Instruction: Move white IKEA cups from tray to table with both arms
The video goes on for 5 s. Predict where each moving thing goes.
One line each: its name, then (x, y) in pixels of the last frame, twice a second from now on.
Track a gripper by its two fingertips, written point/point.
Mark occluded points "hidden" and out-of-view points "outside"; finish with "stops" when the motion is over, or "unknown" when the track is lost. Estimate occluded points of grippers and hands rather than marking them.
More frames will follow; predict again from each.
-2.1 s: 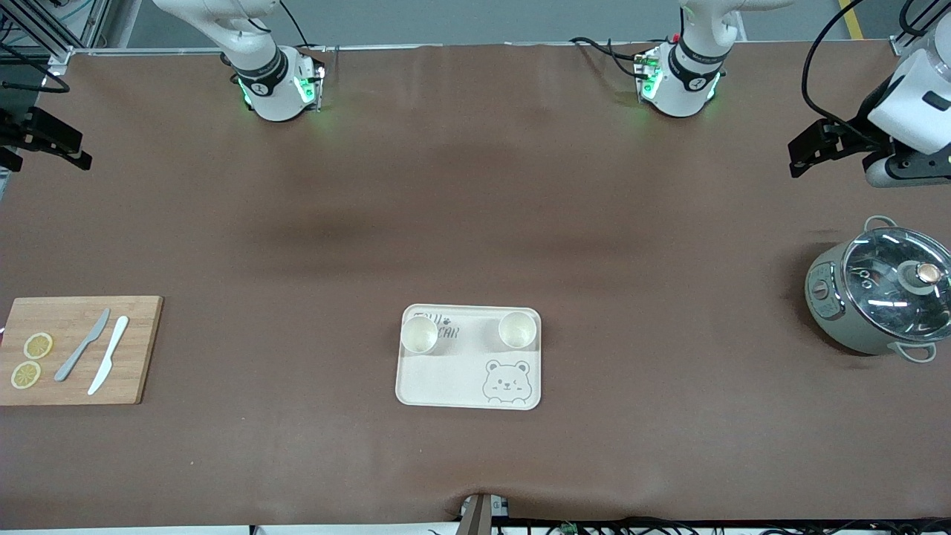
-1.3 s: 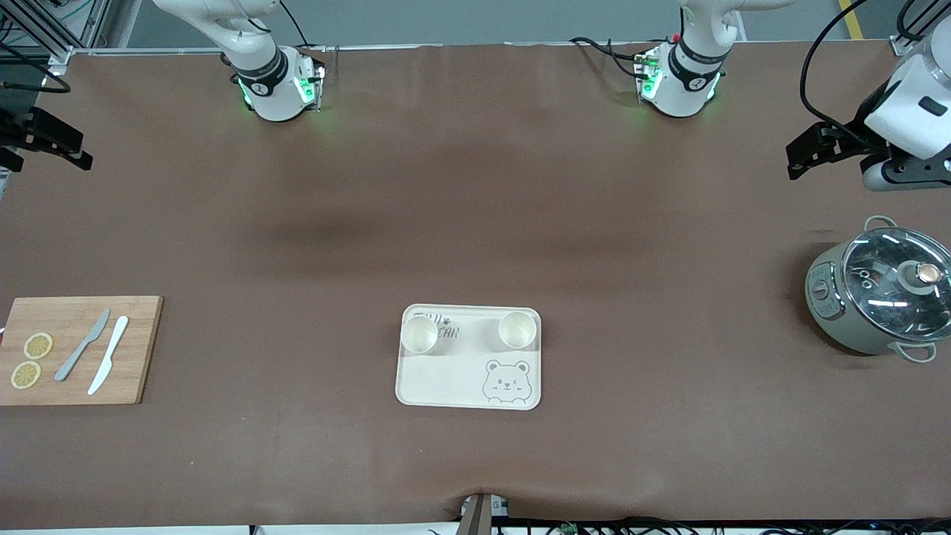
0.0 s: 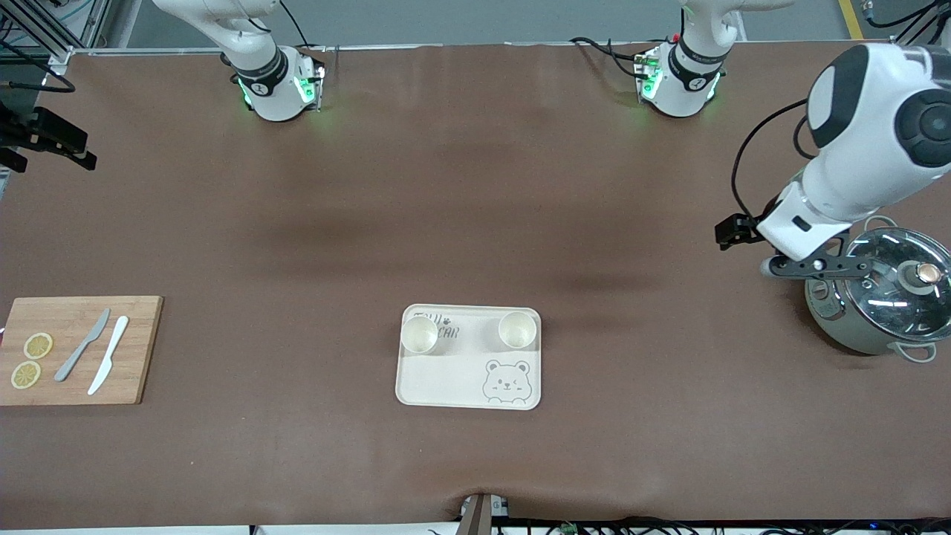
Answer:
robot's left gripper: (724, 246)/(778, 246) (674, 253)/(725, 256) (612, 269)/(659, 271) (563, 279)/(608, 279) (542, 300)/(577, 302) (527, 314)/(557, 316) (522, 327)/(550, 330) (518, 326)/(541, 329) (525, 326)/(528, 326) stops
robot's right gripper: (27, 166)/(92, 164) (27, 166)/(92, 164) (27, 166)/(92, 164) (28, 166)/(93, 164) (29, 166)/(94, 164) (35, 167)/(100, 163) (40, 167)/(105, 163) (39, 167)/(104, 163) (37, 167)/(102, 163) (40, 168)/(105, 164) (62, 193)/(124, 188)

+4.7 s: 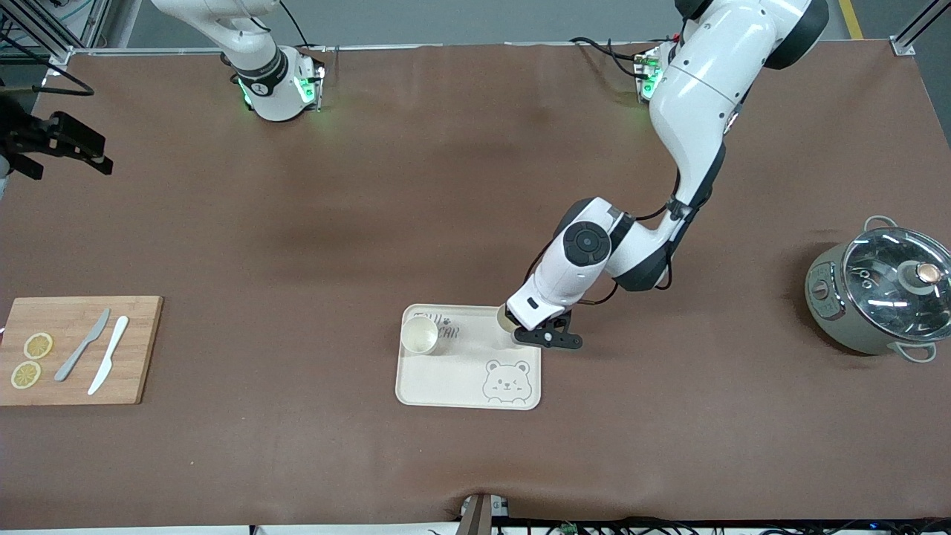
white cup: (516, 320) (517, 317) (519, 314) (520, 314) (520, 314) (532, 317) (589, 320) (656, 322) (682, 316) (696, 309) (710, 302)
robot's left gripper: (524, 329)/(526, 330) (527, 327)/(529, 328) (532, 324)/(533, 324) (532, 324)/(534, 324) (533, 325)/(534, 325) (538, 326)/(540, 326) (603, 331)/(605, 331) (671, 328)/(673, 328) (710, 312)/(712, 311) (722, 304)/(724, 304) (718, 302)/(724, 301)
robot's right gripper: (44, 174)/(108, 169) (82, 197)/(141, 190) (114, 196)/(173, 185) (171, 236)/(225, 224) (312, 262)/(360, 265) (358, 293)/(400, 302) (344, 299)/(386, 311) (347, 301)/(387, 313) (365, 311)/(403, 326) (399, 319)/(420, 328) (397, 316)/(398, 316)

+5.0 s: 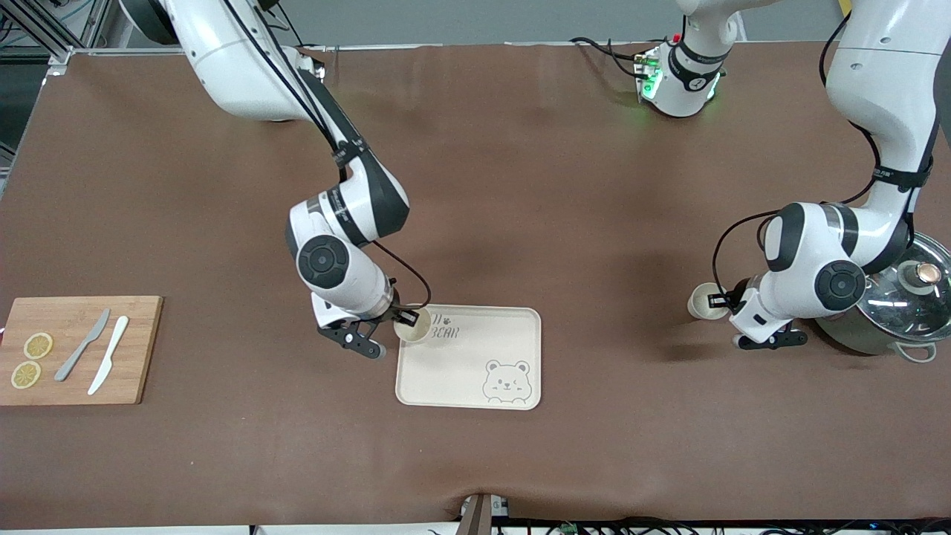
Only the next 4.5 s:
white cup: (412, 324) (338, 294) (269, 269) (239, 254) (227, 247) stops
robot's left gripper: (719, 302)/(723, 301) (708, 310)/(741, 307) (690, 284)/(739, 276) (701, 251)/(757, 241) (726, 236)/(787, 228) (765, 206)/(827, 203) (774, 174)/(837, 171) (790, 174)/(853, 171) stops
robot's right gripper: (398, 317)/(399, 317) (321, 289)/(322, 289) (248, 267)/(249, 267) (208, 252)/(208, 252) (209, 245)/(209, 245) (199, 244)/(221, 244) (130, 252)/(171, 246) (46, 227)/(101, 217) (48, 167)/(110, 158) (56, 167)/(116, 158)

